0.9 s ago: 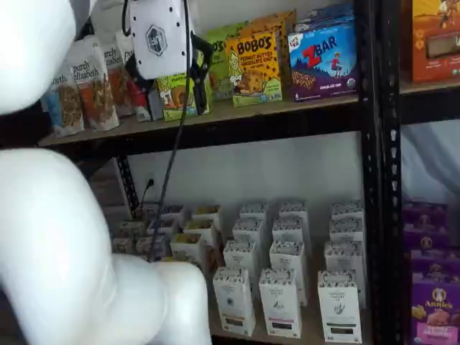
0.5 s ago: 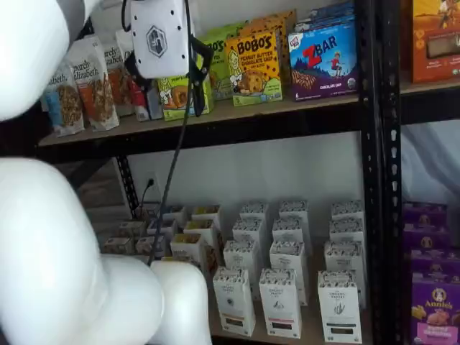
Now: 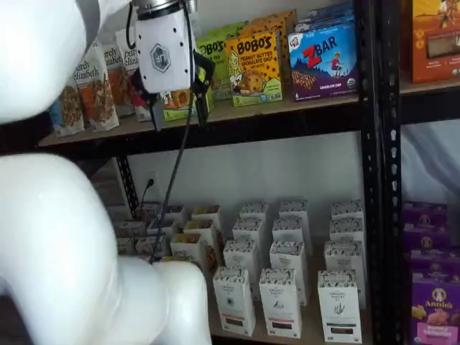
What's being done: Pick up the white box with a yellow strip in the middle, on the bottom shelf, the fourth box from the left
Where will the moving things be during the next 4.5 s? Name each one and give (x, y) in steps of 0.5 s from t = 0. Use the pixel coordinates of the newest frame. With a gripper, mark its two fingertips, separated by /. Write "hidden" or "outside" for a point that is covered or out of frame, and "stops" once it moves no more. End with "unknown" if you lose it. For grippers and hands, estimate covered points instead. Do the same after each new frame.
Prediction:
gripper: (161, 121)/(201, 117) (166, 141)/(203, 138) (169, 171)/(204, 169) (173, 200)/(205, 197) (176, 216)/(206, 213) (180, 223)/(209, 220) (187, 230)/(215, 229) (192, 245)/(219, 244) (196, 258)/(222, 258) (202, 264)/(226, 263)

